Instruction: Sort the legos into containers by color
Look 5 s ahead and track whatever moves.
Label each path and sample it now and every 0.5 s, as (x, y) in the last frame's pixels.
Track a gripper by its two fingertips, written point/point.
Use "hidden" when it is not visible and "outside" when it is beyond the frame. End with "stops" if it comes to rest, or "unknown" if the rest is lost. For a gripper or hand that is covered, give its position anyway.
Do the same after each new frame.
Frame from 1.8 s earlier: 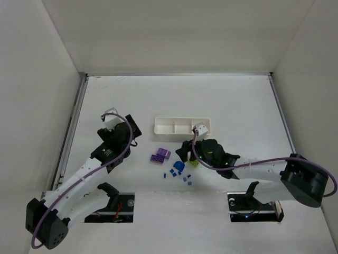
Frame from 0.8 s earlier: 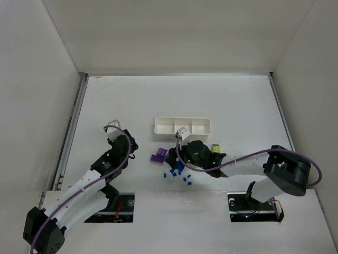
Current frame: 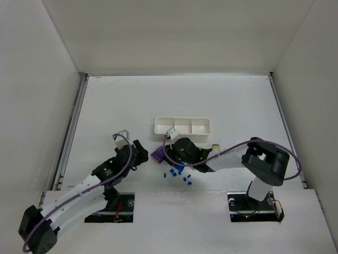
purple rounded brick: (162, 151) (166, 142) (194, 117) (198, 123) (199, 125) (200, 127) (200, 128) hidden hidden hidden (200, 128)
robot's left gripper: (136, 155)/(146, 151) (139, 157)/(150, 154) (147, 159)/(158, 157) (147, 159)/(161, 157) (152, 156)/(168, 156) (155, 157)/(171, 159) (154, 156)/(166, 157) (181, 122)/(194, 123) (200, 123)/(212, 127) (202, 123)/(213, 128) (203, 121)/(215, 128)
robot's right gripper: (164, 157)/(167, 154) (166, 149)/(171, 146) (189, 126)/(194, 125) (199, 125)/(205, 126) (198, 126)/(208, 126) (197, 127)/(208, 127) (199, 127)/(210, 128) (222, 122)/(226, 124) (226, 121)/(233, 125) (231, 120)/(237, 125) (231, 120)/(238, 126)

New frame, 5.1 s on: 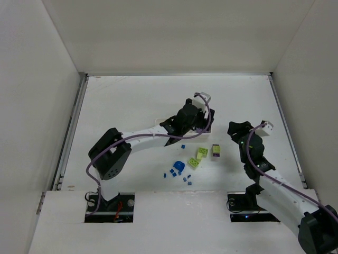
lime green square brick: (194, 163) (194, 163) (194, 163) hidden hidden hidden hidden (166, 128) stops
small lime green brick: (199, 157) hidden (199, 158) hidden (199, 157) hidden hidden hidden hidden hidden (169, 132)
robot's left gripper: (199, 111)/(213, 119) (187, 135)/(198, 141) (183, 158)/(196, 170) (187, 159)/(199, 171) (188, 157)/(195, 163) (171, 135)/(180, 137) (163, 125)/(171, 126) (161, 123)/(174, 124) (154, 124)/(166, 125) (150, 157)/(158, 158) (157, 173)/(166, 175)
robot's right gripper: (231, 122)/(237, 126) (218, 129)/(221, 130) (216, 129)/(225, 132) (215, 130)/(224, 133) (215, 131)/(222, 133) (196, 149)/(208, 149) (193, 154)/(203, 154) (195, 157)/(202, 156) (193, 152)/(197, 151) (168, 127)/(171, 126) (163, 127)/(173, 125)

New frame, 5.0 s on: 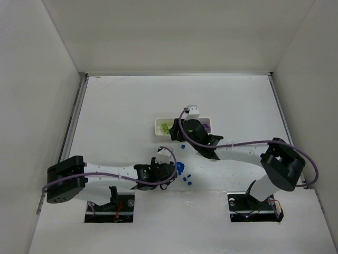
blue arch piece: (179, 167) (179, 167) (179, 167) (179, 167) (179, 167) (176, 168) (176, 167) (184, 142) (186, 126) hidden (186, 128)
robot's left gripper: (160, 172)/(168, 175) (161, 170)/(165, 171) (164, 141)/(167, 141) (182, 124)/(186, 125) (176, 122)/(185, 123) (154, 134)/(164, 135) (147, 145)/(157, 145) (153, 155)/(163, 156) (160, 165)/(172, 168) (162, 167)/(174, 171) (166, 170)/(176, 174)
robot's right gripper: (170, 130)/(179, 129) (177, 141)/(183, 140) (181, 156)/(190, 154) (185, 164)/(194, 161) (176, 171)/(187, 166) (172, 168)/(179, 164) (173, 167)/(180, 164) (182, 142)/(189, 140) (184, 123)/(191, 122) (180, 125)/(190, 123) (183, 128)/(191, 126)

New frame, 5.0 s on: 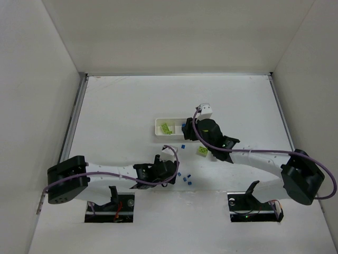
robot's left gripper: (166, 170)/(176, 174) (169, 171)/(178, 175) (173, 169)/(180, 173) (171, 168)/(181, 173) (172, 173)/(178, 177) (173, 171)/(179, 174) (173, 168)/(177, 170) (168, 149)/(172, 150) (181, 126)/(185, 127) (178, 122)/(187, 123) (160, 140)/(168, 141)
robot's right gripper: (183, 128)/(191, 126) (184, 132)/(193, 130) (186, 131)/(195, 129) (189, 129)/(199, 128) (189, 129)/(199, 128) (189, 129)/(199, 128) (189, 131)/(199, 130) (195, 131)/(198, 130) (195, 144)/(199, 144) (189, 153)/(196, 152) (181, 150)/(189, 149)

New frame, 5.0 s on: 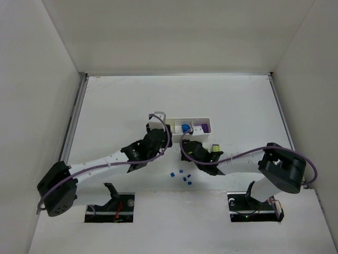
robot's left gripper: (162, 133)/(171, 134) (157, 162)/(167, 166) (158, 173)/(169, 179) (163, 173)/(174, 179) (165, 171)/(175, 177) (166, 171)/(175, 177) (169, 171)/(174, 174) (172, 163)/(175, 164) (184, 127)/(188, 128) (180, 124)/(190, 126) (172, 125)/(182, 126)
robot's right gripper: (181, 150)/(190, 149) (181, 147)/(186, 146) (182, 146)/(184, 146) (181, 131)/(183, 131) (181, 125)/(187, 124) (181, 124)/(189, 124) (184, 126)/(191, 126) (193, 126)/(200, 126) (206, 134)/(212, 135) (199, 146)/(207, 146) (194, 148)/(207, 147)

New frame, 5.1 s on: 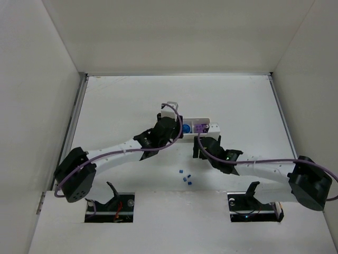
green and purple stacked brick: hidden (216, 150) (216, 150) (216, 150) (216, 150) hidden hidden hidden hidden hidden (191, 134)
robot's left gripper: (172, 125)/(182, 126) (162, 131)/(173, 133) (159, 133)/(169, 133) (152, 131)/(162, 131) (135, 135)/(144, 132) (134, 139)/(144, 136) (141, 140)/(151, 138) (150, 139)/(160, 138) (151, 140)/(161, 139) (155, 140)/(164, 138) (160, 136)/(166, 133)
robot's right gripper: (194, 148)/(207, 147) (193, 149)/(206, 148) (190, 151)/(197, 150) (182, 147)/(189, 146) (163, 125)/(170, 124) (162, 123)/(171, 121) (203, 132)/(213, 134) (210, 147)/(222, 148) (212, 149)/(218, 150) (201, 140)/(207, 141) (183, 125)/(186, 126)

